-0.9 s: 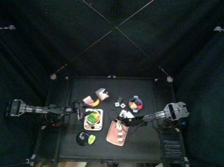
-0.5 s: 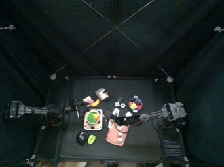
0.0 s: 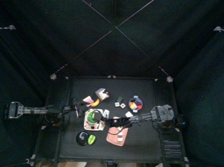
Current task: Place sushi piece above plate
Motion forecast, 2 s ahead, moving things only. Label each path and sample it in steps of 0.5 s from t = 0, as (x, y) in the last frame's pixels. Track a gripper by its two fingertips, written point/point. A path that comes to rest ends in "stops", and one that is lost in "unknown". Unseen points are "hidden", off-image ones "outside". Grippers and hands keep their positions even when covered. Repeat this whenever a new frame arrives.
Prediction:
right gripper: (105, 127)/(108, 115) (106, 120)/(113, 109) (111, 116)/(118, 106) stops

